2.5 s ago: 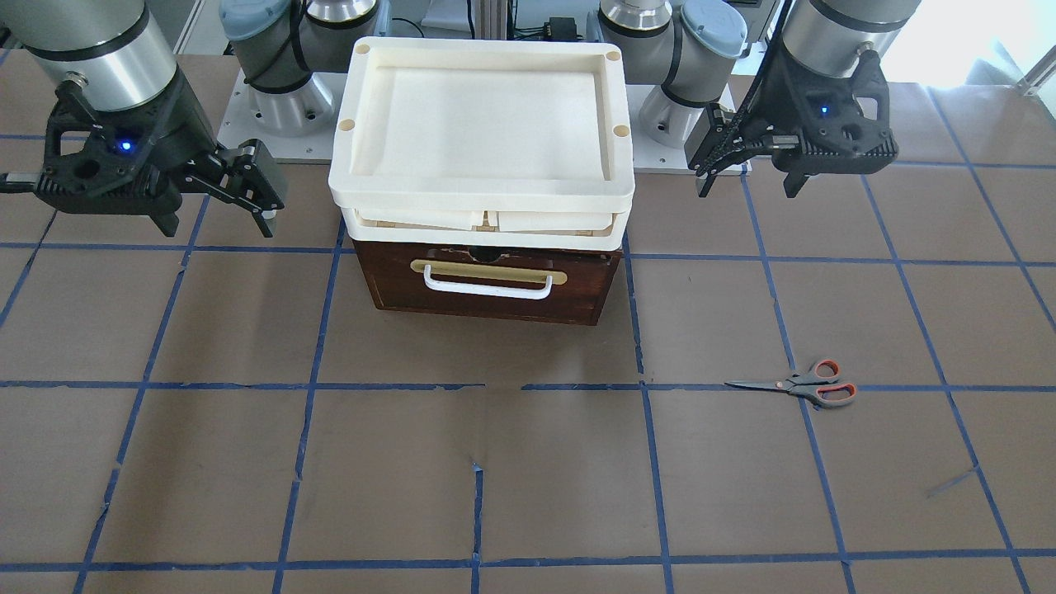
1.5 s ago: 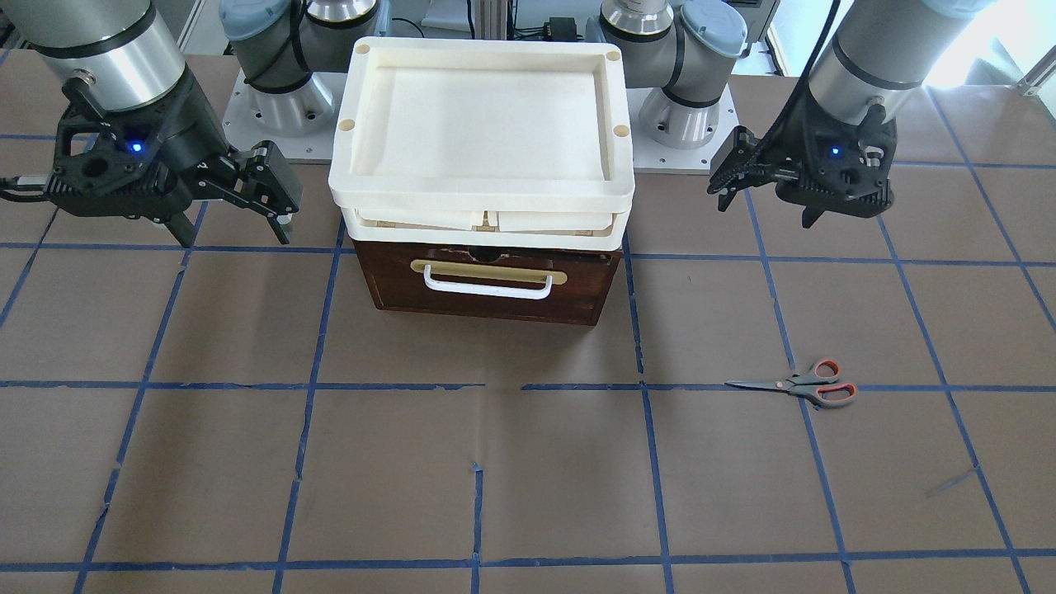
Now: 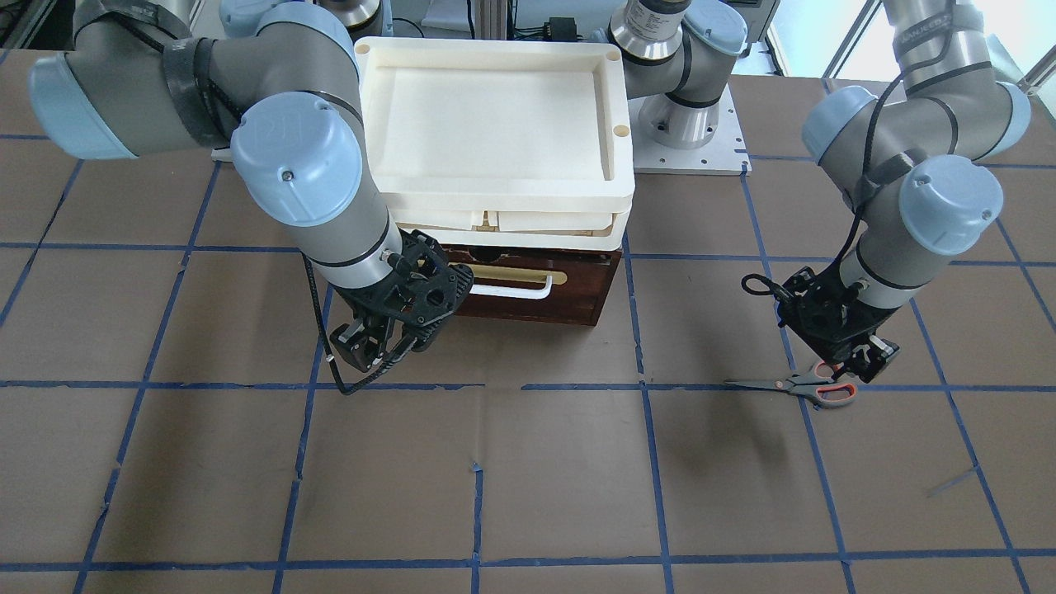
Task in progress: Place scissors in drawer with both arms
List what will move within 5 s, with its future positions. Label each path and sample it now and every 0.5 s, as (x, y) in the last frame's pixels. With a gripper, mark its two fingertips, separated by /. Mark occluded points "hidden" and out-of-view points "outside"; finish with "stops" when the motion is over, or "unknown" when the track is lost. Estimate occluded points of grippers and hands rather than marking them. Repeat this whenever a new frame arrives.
robot's left gripper: (831, 373)/(783, 325) (826, 389)/(791, 338) (813, 395)/(792, 342) (803, 400)/(789, 347) (797, 405)/(783, 354) (795, 405)/(783, 360) (796, 404)/(785, 364) (794, 395)/(789, 375) (805, 399)/(800, 380) (819, 400)/(812, 381) (823, 398)/(815, 379)
robot's right gripper: (433, 292)/(389, 351) (447, 283)/(415, 344) (445, 275)/(419, 336) (443, 263)/(419, 324) (445, 263)/(423, 324) (447, 263)/(426, 324) (447, 262)/(426, 322) (447, 267)/(427, 327) (448, 272)/(428, 332) (448, 284)/(427, 345) (450, 301)/(430, 363)

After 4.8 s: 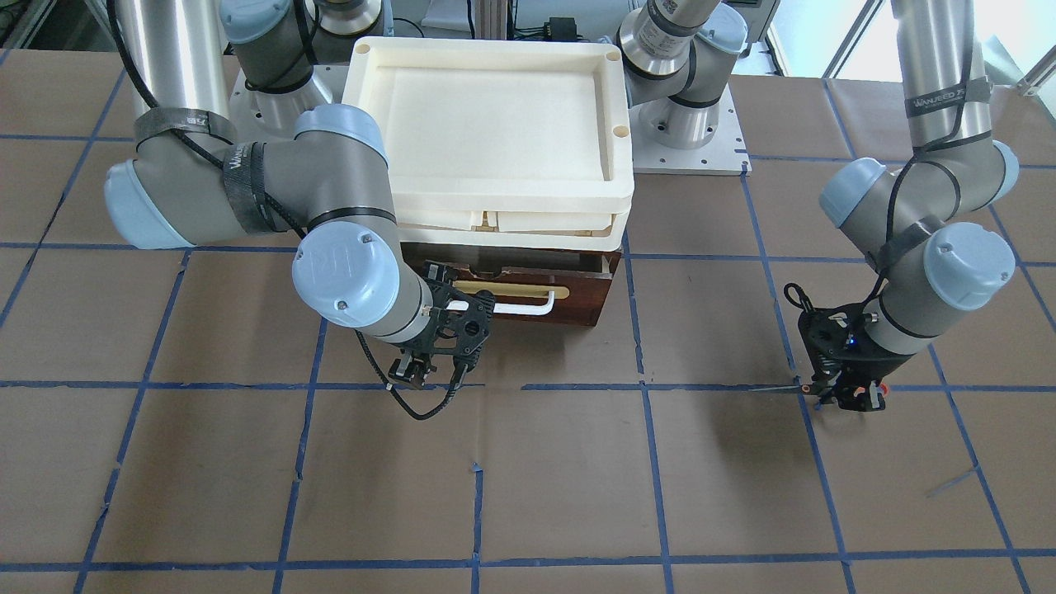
scissors with grey and orange handles: (823, 388) (822, 384) (821, 380) (821, 375) (818, 370) (813, 364) (805, 357) (798, 351) (794, 346) (791, 340) (787, 336)
wooden drawer with white handle: (490, 239) (491, 251) (492, 261) (492, 267) (492, 275) (492, 286) (492, 294) (492, 300) (492, 306) (493, 312) (493, 317)
robot's left gripper: (822, 399)/(815, 380) (822, 394)/(814, 375) (822, 388)/(814, 369) (821, 382)/(813, 363) (818, 381)/(809, 361) (815, 376)/(807, 355) (806, 369)/(798, 349) (800, 363)/(792, 342) (798, 358)/(790, 337) (791, 348)/(783, 327) (787, 347)/(779, 325)
robot's right gripper: (449, 295)/(429, 356) (452, 315)/(432, 378) (454, 328)/(434, 392) (455, 337)/(435, 402) (459, 351)/(438, 417) (462, 368)/(442, 434) (464, 379)/(444, 445) (466, 389)/(445, 457) (468, 396)/(447, 465) (471, 407)/(449, 476) (472, 413)/(450, 483)

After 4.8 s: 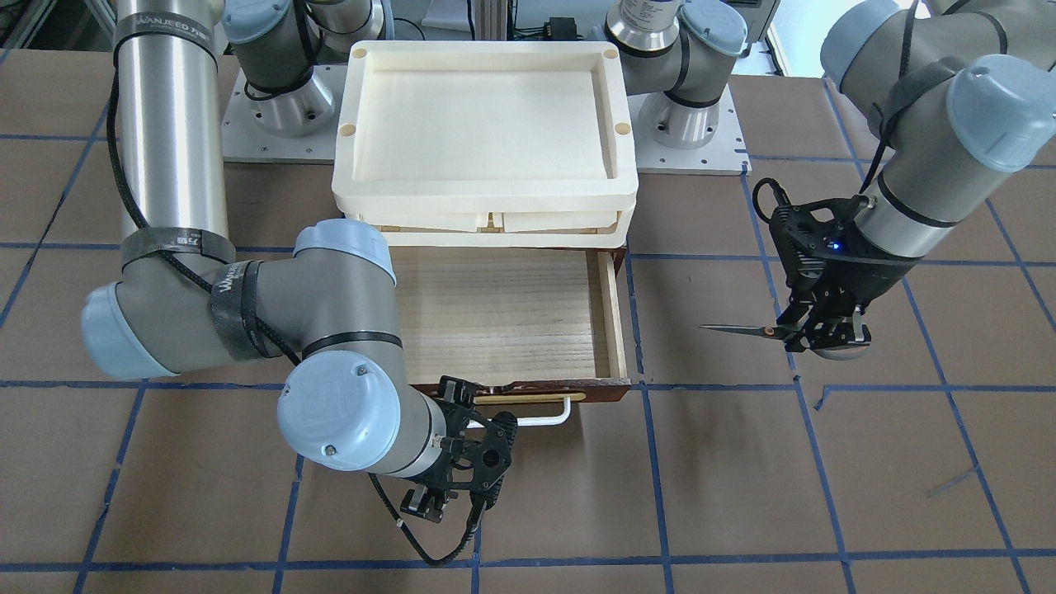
scissors with grey and orange handles: (789, 337) (783, 334) (739, 329) (691, 324) (640, 320) (571, 322) (529, 325) (515, 328) stops
robot's left gripper: (789, 347)/(781, 326) (781, 346)/(773, 324) (736, 333)/(729, 311) (695, 329)/(687, 307) (642, 331)/(635, 308) (565, 336)/(560, 314) (525, 334)/(521, 311) (512, 336)/(509, 314) (511, 344)/(507, 314) (529, 337)/(517, 274) (628, 313)/(595, 249)
robot's right gripper: (471, 411)/(449, 481) (472, 413)/(449, 484) (461, 402)/(434, 478) (371, 331)/(324, 411) (267, 249)/(195, 314) (227, 246)/(136, 282) (218, 245)/(121, 257) (257, 241)/(161, 245) (264, 242)/(169, 244) stops

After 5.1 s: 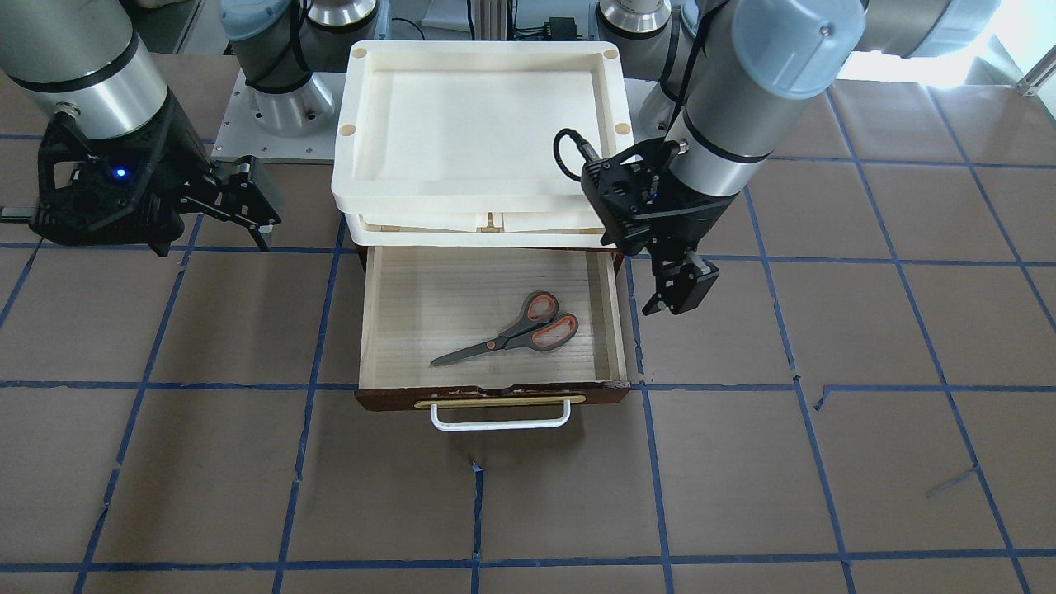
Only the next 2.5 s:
robot's left gripper: (647, 306)/(609, 243) (735, 259)/(672, 208) (769, 215)/(688, 188) (788, 202)/(708, 198) stops

